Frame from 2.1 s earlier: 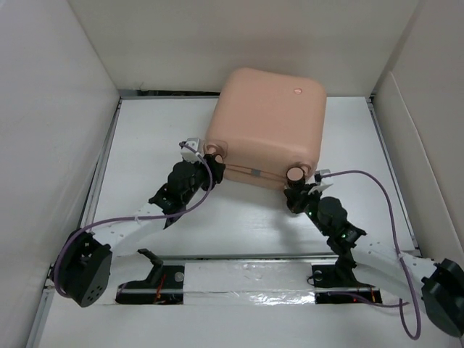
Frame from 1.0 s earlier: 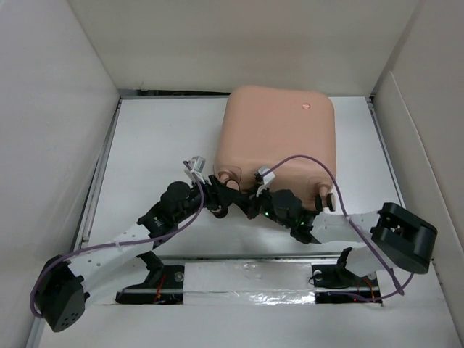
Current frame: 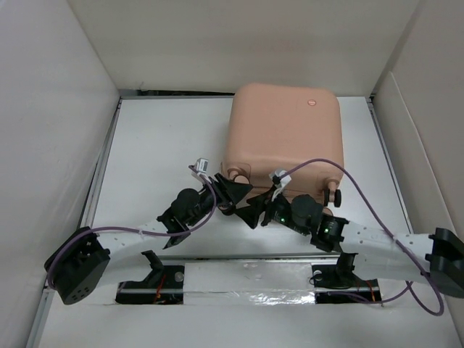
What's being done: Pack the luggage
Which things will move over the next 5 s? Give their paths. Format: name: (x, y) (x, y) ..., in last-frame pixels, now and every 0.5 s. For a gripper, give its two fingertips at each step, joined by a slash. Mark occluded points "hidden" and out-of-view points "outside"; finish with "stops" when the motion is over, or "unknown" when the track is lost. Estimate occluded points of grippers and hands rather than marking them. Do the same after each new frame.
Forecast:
pink hard-shell wheeled suitcase: (283, 144) (283, 144) (283, 144) (281, 143) (281, 142) (293, 143) (297, 142) stops
robot's left gripper: (244, 185)/(250, 184) (247, 187)/(251, 184) (247, 186)/(249, 182) (242, 182)/(244, 178) (241, 182)/(243, 178) (271, 196)/(273, 193) (273, 192)/(275, 189) (269, 186)/(271, 183) (263, 191)/(268, 188) (232, 182)/(239, 182) (244, 183)/(249, 183)
robot's right gripper: (235, 210)/(246, 200) (242, 198)/(255, 191) (230, 193)/(245, 186) (225, 188)/(243, 180) (227, 188)/(243, 181) (257, 197)/(275, 191) (255, 194)/(274, 188) (259, 186)/(269, 183) (263, 185)/(269, 183) (269, 181)/(269, 180) (260, 184)/(266, 183)

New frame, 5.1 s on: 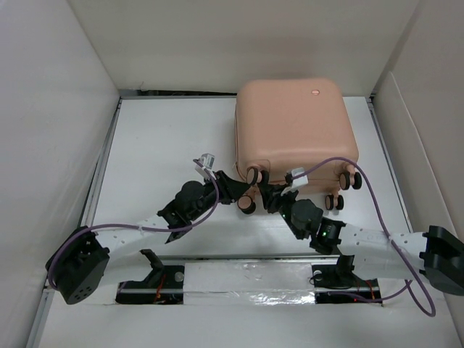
robot's left gripper: (244, 184)/(247, 184) (244, 190)/(246, 191) (245, 196)/(246, 196) (251, 191)/(257, 192) (251, 189)/(257, 190) (253, 188)/(259, 189) (249, 183)/(254, 184) (253, 182)/(253, 182) (250, 183)/(250, 183) (238, 181)/(238, 181) (232, 172)/(235, 172)
robot's right gripper: (260, 185)/(265, 184) (258, 187)/(268, 184) (258, 188)/(268, 185) (256, 189)/(271, 184) (254, 185)/(269, 180) (253, 185)/(268, 180) (251, 185)/(269, 178) (250, 176)/(266, 172) (254, 176)/(269, 172) (264, 187)/(278, 181) (261, 192)/(275, 185)

